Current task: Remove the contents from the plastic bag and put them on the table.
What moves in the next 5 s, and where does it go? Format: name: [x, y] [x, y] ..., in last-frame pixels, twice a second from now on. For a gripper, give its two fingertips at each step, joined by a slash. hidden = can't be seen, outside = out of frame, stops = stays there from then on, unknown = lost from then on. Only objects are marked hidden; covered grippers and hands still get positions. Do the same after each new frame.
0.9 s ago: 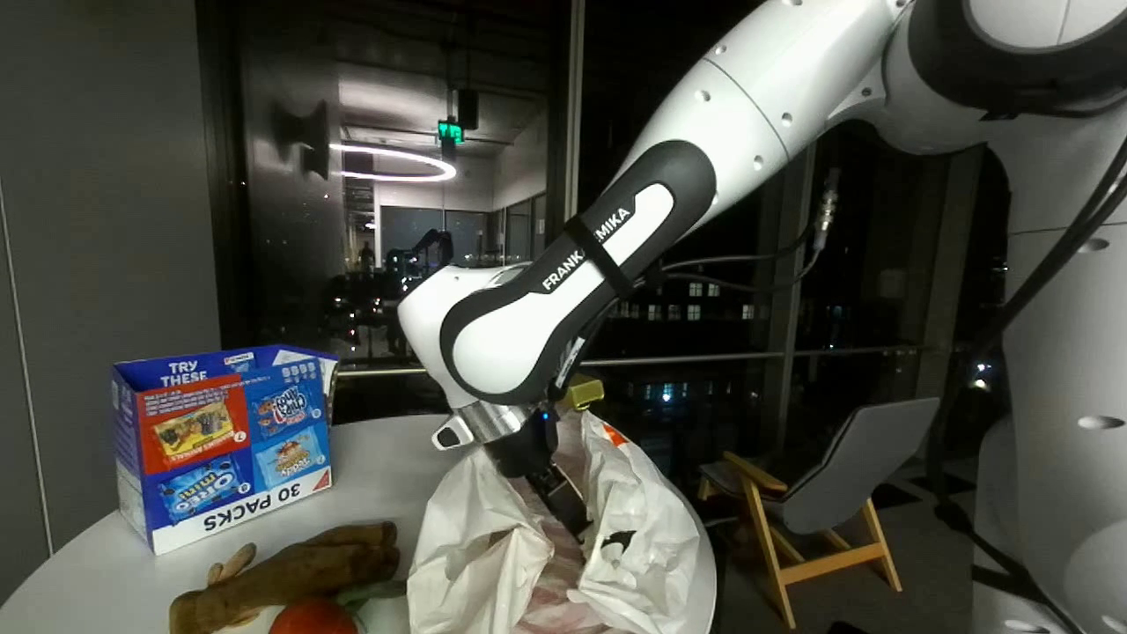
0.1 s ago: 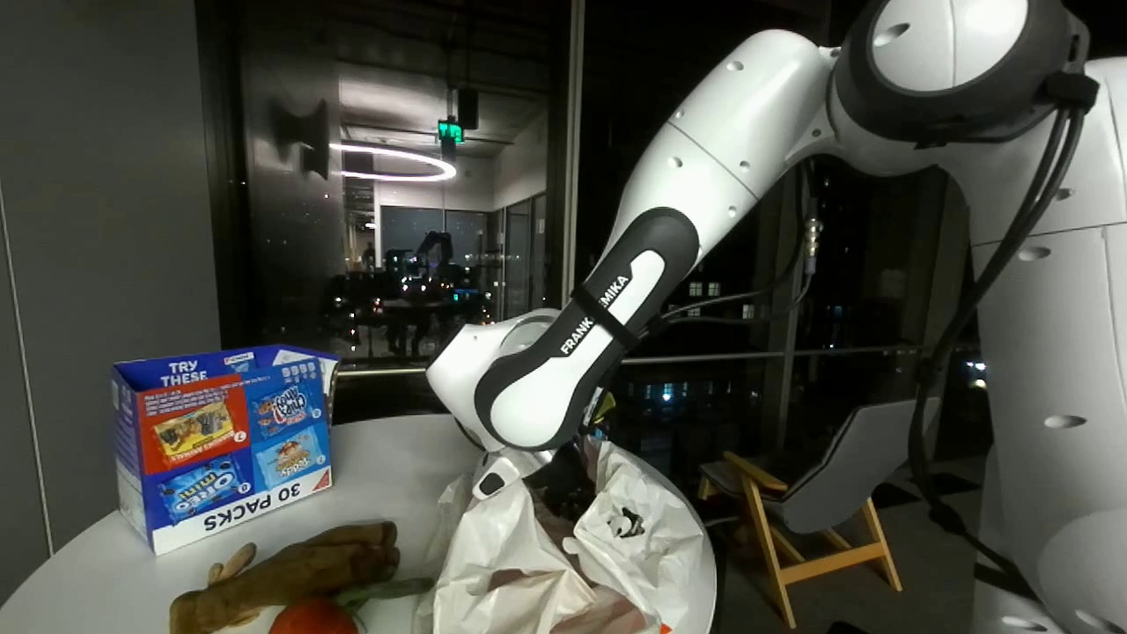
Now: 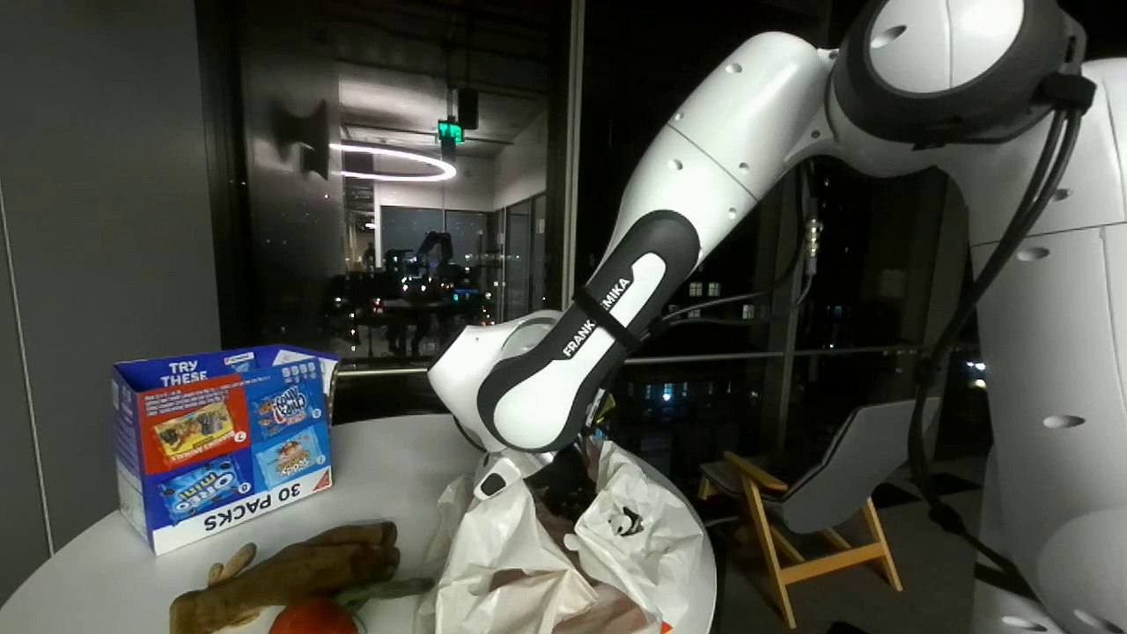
dark gray block: hidden hidden hidden [593, 512] [586, 492] [576, 460] hidden hidden hidden [345, 542] [339, 542]
gripper: [593, 528]/[638, 535] [579, 528]/[626, 537] [585, 524]/[610, 530] [593, 506]/[611, 511] [588, 494]/[609, 495] [564, 462]/[588, 459] [533, 450]/[559, 443] [453, 436]/[477, 425] [372, 480]/[397, 468] [317, 537]/[369, 511] [345, 501]/[418, 471]

